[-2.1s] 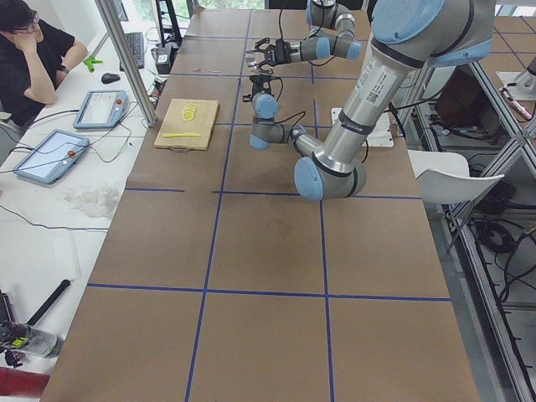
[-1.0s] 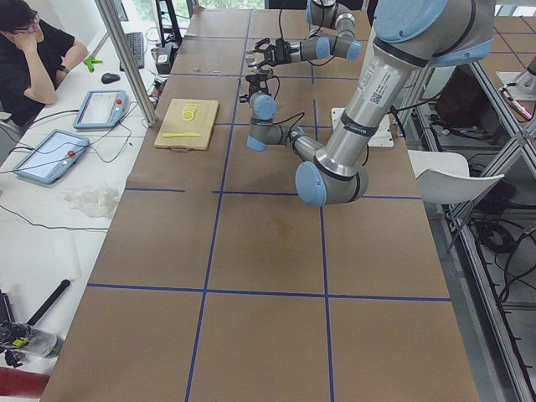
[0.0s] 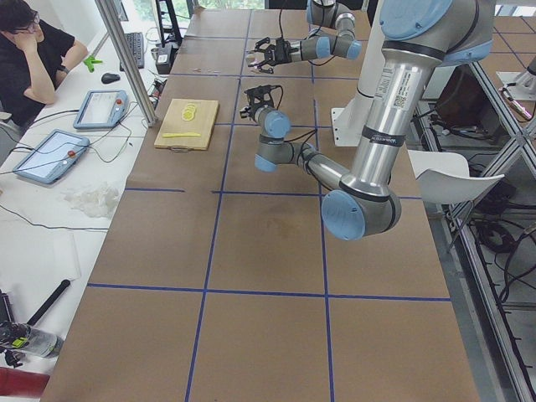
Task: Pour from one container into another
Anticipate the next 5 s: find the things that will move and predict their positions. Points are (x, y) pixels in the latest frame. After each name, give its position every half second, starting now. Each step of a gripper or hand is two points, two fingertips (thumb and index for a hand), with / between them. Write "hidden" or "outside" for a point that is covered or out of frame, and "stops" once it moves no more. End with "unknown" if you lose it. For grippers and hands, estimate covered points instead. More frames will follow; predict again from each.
steel jigger: (250, 100) (246, 118) (242, 136) (245, 152) (257, 165) (266, 175) (267, 179) (269, 180) (271, 180) (273, 182) (273, 184)
human hand on the left: (15, 34)/(32, 27) (15, 34)/(32, 26) (15, 34)/(32, 26) (15, 34)/(32, 25) (16, 33)/(32, 24) (15, 33)/(30, 23) (11, 33)/(23, 23) (17, 36)/(22, 25) (29, 41)/(26, 28) (47, 47)/(56, 42) (55, 49)/(70, 49)
robot's left gripper: (249, 108)/(253, 107) (243, 125)/(247, 123) (234, 145)/(237, 142) (243, 156)/(246, 152) (256, 172)/(258, 168) (261, 181)/(263, 177) (260, 186)/(261, 181) (264, 186)/(265, 182) (267, 185)/(268, 181) stops

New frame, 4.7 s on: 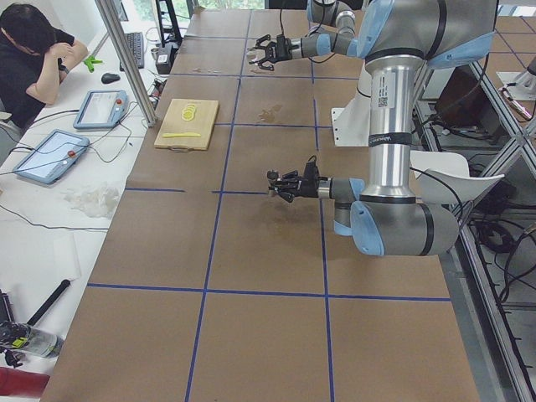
human hand on the left: (54, 49)/(70, 49) (55, 49)/(70, 49) (55, 49)/(71, 50) (53, 48)/(69, 49) (50, 46)/(66, 47) (47, 44)/(63, 46) (44, 42)/(61, 44) (37, 41)/(49, 39) (30, 40)/(35, 33) (24, 38)/(26, 28) (17, 36)/(21, 24)

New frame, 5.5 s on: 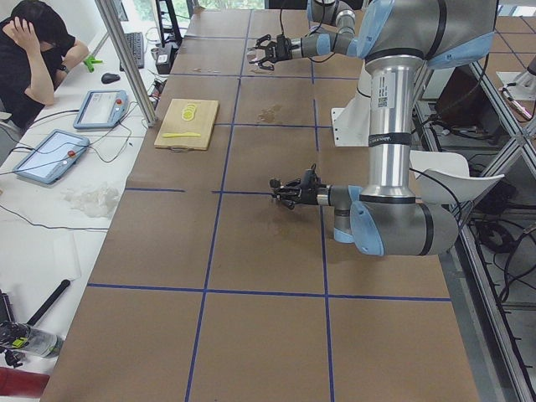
human hand on the left: (11, 33)/(15, 18) (11, 33)/(17, 20) (13, 33)/(18, 21) (17, 33)/(21, 20) (21, 33)/(23, 19) (25, 33)/(25, 18) (26, 33)/(26, 18) (27, 33)/(27, 18) (22, 34)/(23, 19) (16, 35)/(19, 21) (17, 33)/(19, 20)
robot's left gripper: (272, 195)/(274, 191) (272, 196)/(274, 190) (271, 196)/(274, 190) (271, 196)/(275, 189) (271, 199)/(278, 183) (270, 195)/(277, 177) (269, 189)/(276, 170) (268, 181)/(276, 163) (266, 176)/(280, 161) (246, 180)/(264, 171) (217, 197)/(237, 190)

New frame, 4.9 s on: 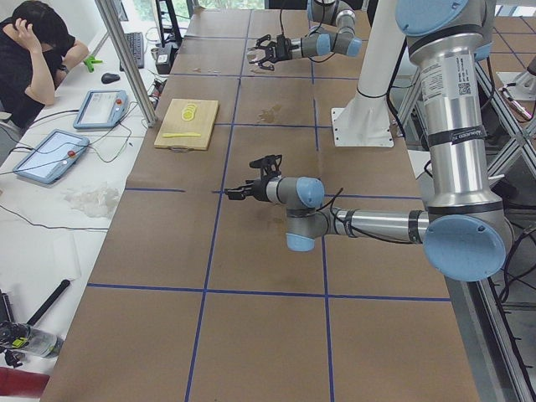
human hand on the left: (16, 33)/(18, 20) (19, 33)/(21, 20) (22, 33)/(23, 20) (23, 33)/(24, 20) (27, 35)/(30, 23) (58, 54)/(74, 55) (59, 48)/(71, 48) (58, 48)/(71, 47) (57, 49)/(71, 47) (56, 49)/(70, 48) (46, 45)/(61, 40)
robot's left gripper: (225, 192)/(245, 184) (198, 215)/(220, 208) (170, 248)/(193, 239) (164, 288)/(186, 273) (204, 300)/(220, 275) (220, 297)/(230, 267) stops
robot's right gripper: (248, 62)/(246, 50) (248, 62)/(247, 50) (248, 62)/(247, 50) (248, 62)/(247, 50) (248, 62)/(247, 50) (248, 62)/(247, 51) (248, 63)/(247, 52) (251, 63)/(250, 53) (255, 62)/(255, 53) (258, 62)/(258, 55) (259, 65)/(260, 59)

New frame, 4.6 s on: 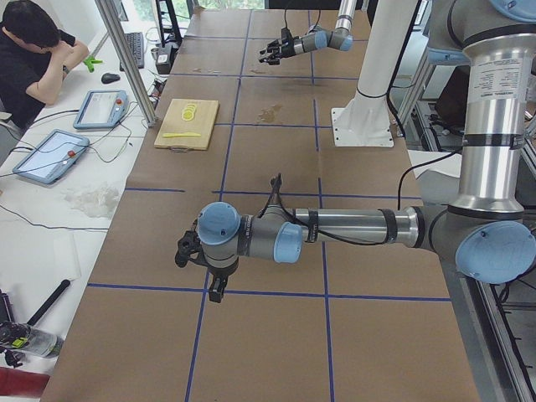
clear glass cup: (260, 56) (262, 60) (264, 63) (267, 66) stops
human hand on the left: (56, 49)/(70, 48) (44, 44)/(59, 39) (32, 38)/(48, 30) (21, 36)/(37, 27) (14, 37)/(28, 30) stops
robot's right gripper: (259, 62)/(259, 55) (259, 66)/(260, 60) (260, 70)/(261, 64) (263, 73)/(264, 68) (264, 75)/(265, 70) (264, 76)/(266, 71) (264, 76)/(266, 70) (265, 77)/(268, 68) (264, 72)/(266, 63) (263, 68)/(265, 58) (254, 61)/(257, 50)

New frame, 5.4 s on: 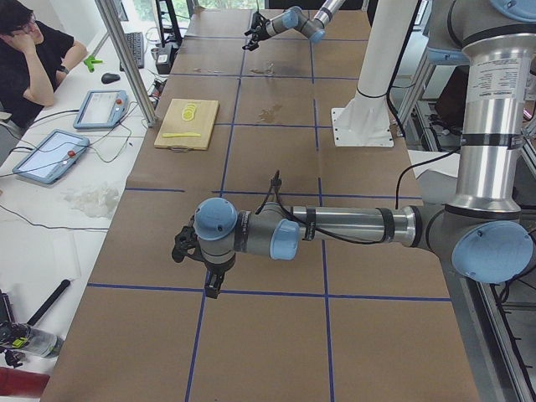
robot's right gripper: (243, 50)/(245, 38) (242, 32)/(241, 19) (251, 7)/outside (262, 0)/outside outside (274, 1)/outside (274, 5)/outside (274, 6)/outside stops

